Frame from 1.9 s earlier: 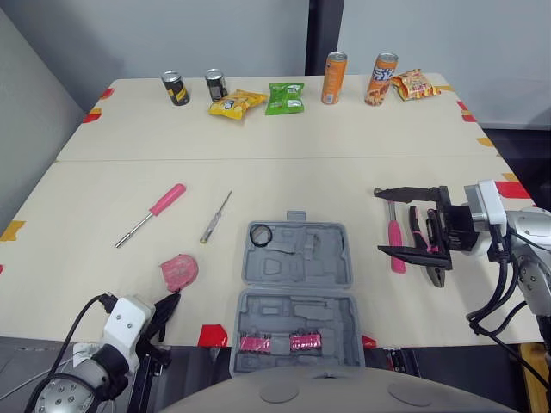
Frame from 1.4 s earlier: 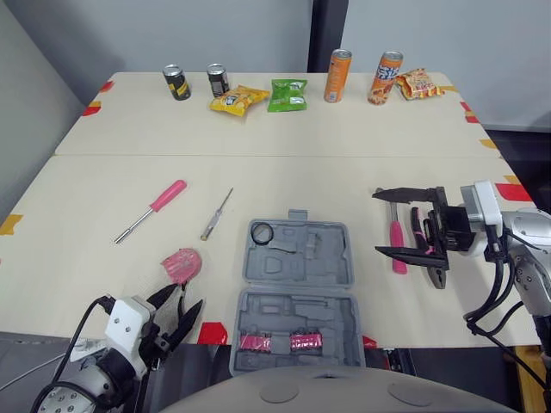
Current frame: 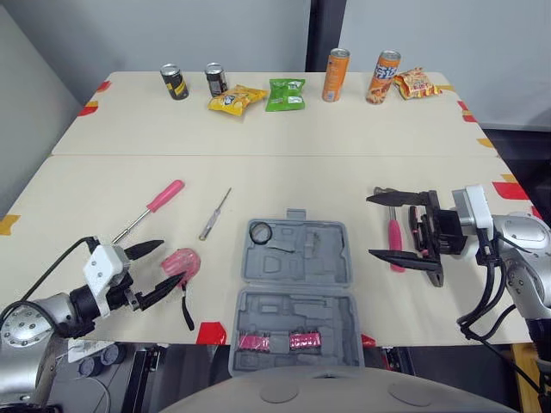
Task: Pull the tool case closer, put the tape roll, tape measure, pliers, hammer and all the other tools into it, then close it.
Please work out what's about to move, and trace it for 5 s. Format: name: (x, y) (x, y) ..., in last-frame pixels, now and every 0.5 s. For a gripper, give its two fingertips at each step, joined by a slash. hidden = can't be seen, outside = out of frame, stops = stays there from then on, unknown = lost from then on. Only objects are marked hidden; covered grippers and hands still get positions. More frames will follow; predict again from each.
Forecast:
pink tape measure: (181, 266) (181, 266) (182, 266) (183, 266) (184, 266) (183, 261) (190, 233) (249, 201) (296, 187) (308, 185) (318, 187)
pink and black pliers: (429, 245) (429, 245) (429, 246) (430, 246) (430, 246) (430, 246) (430, 246) (436, 251) (450, 262) (460, 271) (464, 276)
grey tool case: (296, 296) (297, 296) (297, 296) (297, 296) (297, 296) (297, 296) (297, 296) (300, 296) (308, 297) (312, 298) (315, 299)
left gripper: (164, 241)/(187, 271) (174, 243)/(200, 269) (174, 249)/(200, 274) (177, 252)/(203, 276) (178, 253)/(204, 277) (176, 249)/(200, 271) (185, 218)/(204, 247) (248, 183)/(256, 221) (297, 169)/(300, 207) (310, 167)/(313, 205) (310, 168)/(313, 213)
right gripper: (366, 199)/(368, 250) (365, 199)/(368, 250) (365, 198)/(368, 250) (364, 201)/(370, 255) (362, 210)/(373, 266) (362, 210)/(373, 266) (360, 205)/(368, 259) (346, 194)/(340, 231) (322, 191)/(310, 206) (312, 192)/(308, 192) (320, 194)/(318, 191)

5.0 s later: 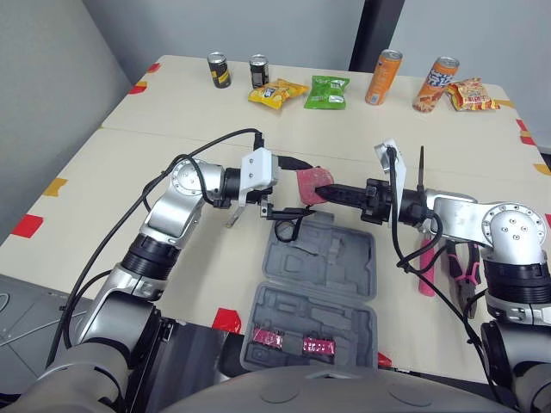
pink tape measure: (315, 186) (356, 212) (377, 250) (398, 288) (400, 293) (396, 291) (391, 286) (390, 284) (389, 282) stops
pink and black pliers: (464, 276) (465, 277) (463, 273) (461, 269) (456, 265) (451, 261) (444, 256) (441, 254) stops
grey tool case: (315, 299) (316, 299) (314, 298) (313, 297) (310, 296) (308, 295) (305, 294) stops
left gripper: (313, 167)/(317, 212) (279, 185)/(277, 235) (273, 204)/(266, 260) (267, 222)/(255, 284) (266, 227)/(252, 289) (265, 228)/(251, 291) (262, 234)/(245, 300) (250, 241)/(230, 305) stops
right gripper: (317, 193)/(314, 189) (359, 219)/(356, 216) (380, 257)/(378, 253) (402, 294)/(400, 291) (405, 298)/(402, 295) (438, 276)/(433, 310) (405, 262)/(412, 308) (388, 260)/(399, 306) (382, 261)/(394, 306) (383, 258)/(393, 298) (384, 259)/(394, 297)

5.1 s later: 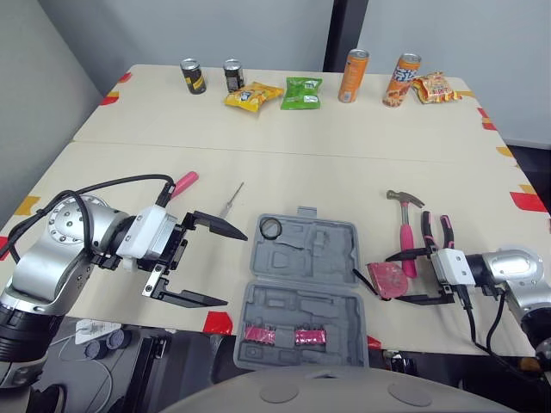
pink tape measure: (387, 281) (389, 259) (358, 239) (339, 240) (330, 237) stops
pink and black pliers: (440, 253) (441, 255) (439, 254) (436, 251) (433, 249) (433, 249) (434, 249) (433, 248) (433, 248) (435, 249) (425, 250)
left gripper: (248, 239)/(228, 303) (245, 231)/(231, 293) (241, 222)/(230, 281) (238, 220)/(228, 277) (237, 219)/(227, 274) (237, 218)/(228, 274) (237, 218)/(228, 274) (237, 218)/(230, 274) (237, 218)/(230, 273) (235, 216)/(229, 272) (233, 215)/(228, 272)
right gripper: (385, 260)/(394, 298) (387, 238)/(395, 278) (359, 220)/(362, 256) (341, 222)/(344, 256) (334, 221)/(336, 254) (335, 222)/(337, 256) (337, 213)/(338, 256) (330, 208)/(330, 238) (328, 214)/(327, 228) (325, 223)/(325, 237) (321, 226)/(320, 239)

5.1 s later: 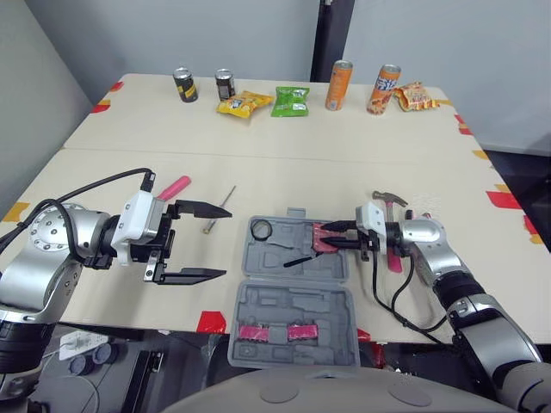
pink and black pliers: (423, 250) (428, 250) (438, 253) (433, 248) (430, 244) (432, 245) (434, 246) (433, 245) (430, 244) (434, 241) (418, 222)
left gripper: (232, 215)/(227, 272) (232, 213)/(229, 268) (207, 202)/(216, 250) (130, 249)/(152, 276) (109, 260)/(134, 284) (156, 228)/(173, 264) (214, 216)/(215, 270) (240, 218)/(232, 280) (247, 218)/(238, 280) (247, 215)/(239, 278) (243, 214)/(235, 275)
right gripper: (320, 227)/(319, 239) (324, 227)/(323, 239) (364, 205)/(361, 219) (486, 264)/(470, 281) (517, 284)/(490, 304) (473, 256)/(444, 273) (453, 253)/(419, 263) (451, 257)/(419, 261) (445, 256)/(421, 254) (446, 254)/(430, 253) (437, 234)/(422, 240)

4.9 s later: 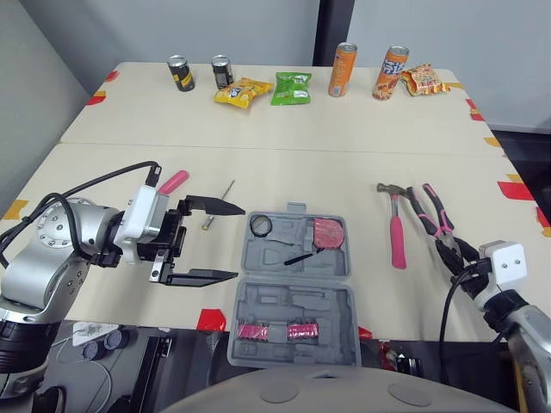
pink and black pliers: (436, 221) (347, 225) (302, 243) (291, 248) (285, 250) (283, 253) (283, 254) (283, 254) (282, 255) stops
left gripper: (246, 213)/(238, 274) (231, 220)/(222, 280) (210, 225)/(201, 281) (204, 224)/(195, 280) (202, 223)/(193, 279) (201, 223)/(193, 278) (201, 224)/(193, 279) (201, 225)/(193, 281) (201, 227)/(193, 281) (202, 230)/(194, 284) (202, 228)/(198, 280)
right gripper: (453, 237)/(436, 240) (371, 224)/(366, 240) (323, 232)/(323, 250) (309, 236)/(310, 254) (301, 238)/(302, 256) (299, 231)/(300, 265) (291, 227)/(290, 254) (284, 233)/(282, 243) (283, 242)/(283, 245) (281, 247)/(281, 249) (288, 245)/(288, 248)

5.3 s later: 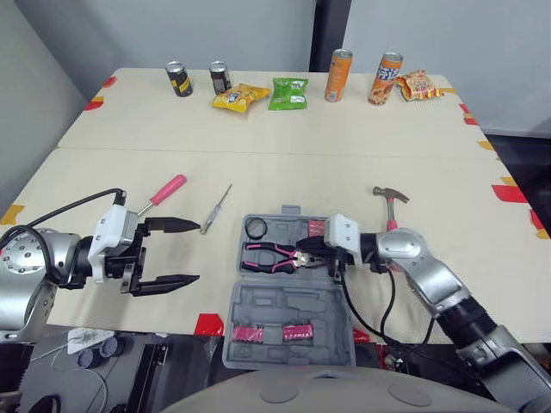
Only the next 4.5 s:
pink and black pliers: (282, 258) (284, 258) (282, 257) (282, 256) (284, 255) (282, 255) (283, 255) (283, 254) (284, 253) (284, 247)
grey tool case: (289, 290) (291, 290) (289, 289) (290, 288) (292, 287) (290, 286) (291, 286) (291, 286) (290, 285) (289, 278)
left gripper: (201, 226)/(200, 276) (170, 225)/(183, 263) (96, 260)/(122, 280) (147, 256)/(163, 292) (209, 278)/(209, 289) (226, 275)/(226, 277) (231, 274)/(231, 276) (236, 273)/(236, 275) (243, 269)/(243, 271) (247, 260)/(247, 262)
right gripper: (296, 243)/(296, 245) (387, 226)/(387, 230) (517, 262)/(484, 274) (456, 247)/(434, 273) (368, 268)/(368, 284) (350, 282)/(350, 284) (345, 280)/(345, 282) (340, 278)/(340, 279) (337, 277)/(337, 278) (335, 272)/(335, 273)

